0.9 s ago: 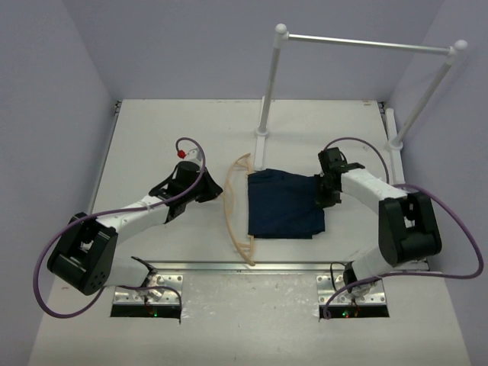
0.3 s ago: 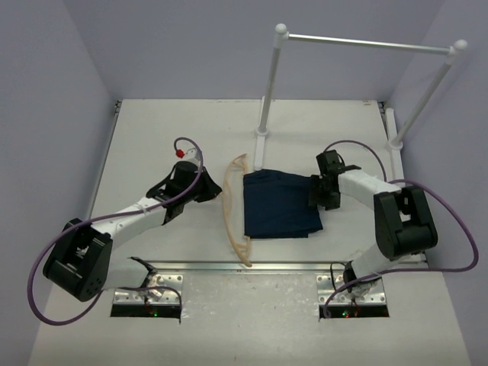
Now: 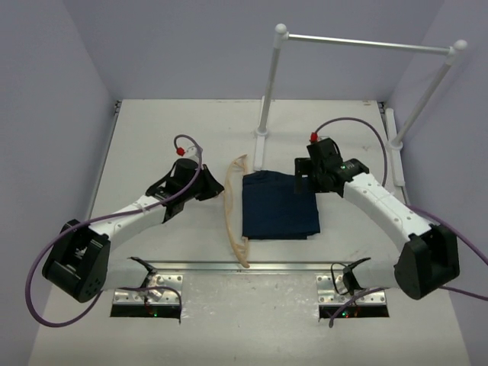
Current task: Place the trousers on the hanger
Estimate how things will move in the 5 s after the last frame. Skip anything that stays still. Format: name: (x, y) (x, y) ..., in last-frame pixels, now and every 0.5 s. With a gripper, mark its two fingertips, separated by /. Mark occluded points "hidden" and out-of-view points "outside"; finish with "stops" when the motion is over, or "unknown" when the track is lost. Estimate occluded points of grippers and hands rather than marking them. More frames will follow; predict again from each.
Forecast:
folded navy trousers: (280, 205) (283, 209) (284, 209) (281, 208) (277, 207) (268, 205) (240, 196) (200, 179) (227, 156) (287, 138) (291, 152)
beige clothes hanger: (234, 210) (248, 213) (250, 213) (246, 211) (240, 208) (226, 206) (203, 192) (180, 166) (228, 134) (290, 108) (310, 117)
robot's left gripper: (223, 188)/(223, 188) (241, 187)/(241, 187) (241, 189)/(241, 189) (234, 184)/(234, 184) (210, 167)/(235, 156) (159, 184)/(182, 169) (147, 192)/(171, 179) (139, 201)/(163, 187) (139, 201)/(163, 188) (139, 200)/(164, 187) (144, 198)/(170, 187)
robot's right gripper: (299, 189)/(325, 189) (254, 238)/(276, 230) (236, 238)/(249, 232) (234, 241)/(234, 241) (232, 239)/(232, 239) (220, 241)/(220, 241) (190, 239)/(190, 238) (167, 198)/(167, 198) (211, 152)/(212, 152) (280, 120)/(280, 120) (302, 128)/(302, 129)

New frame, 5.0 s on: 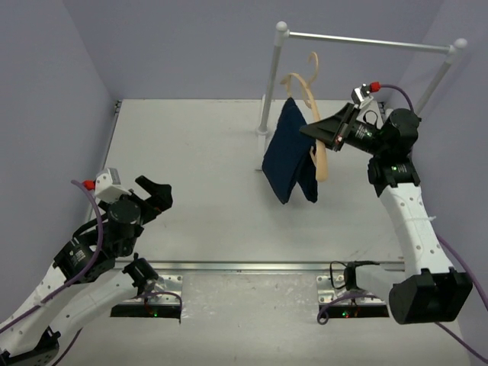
folded navy trousers: (291, 153) (324, 135) (313, 121) (323, 117) (319, 121) (310, 117) (315, 113) (316, 115) (316, 111) (314, 110) (312, 110)
beige clothes hanger: (311, 118) (330, 101) (327, 88) (329, 84) (327, 88) (323, 91) (323, 91) (325, 91) (327, 91) stops
robot's left gripper: (144, 198)/(170, 187) (144, 198)/(170, 187) (145, 198)/(171, 187) (148, 197)/(174, 188) (150, 196)/(176, 188) (150, 196)/(177, 188) (149, 191)/(177, 183) (132, 193)/(162, 183) stops
robot's right gripper: (302, 128)/(302, 129) (313, 111)/(314, 111) (313, 94)/(313, 94) (313, 90)/(313, 91) (314, 93)/(314, 93) (316, 100)/(322, 111) (340, 146)/(364, 155) (337, 209)/(366, 207) (339, 206)/(368, 204) (334, 203)/(363, 201) (333, 203)/(362, 201)

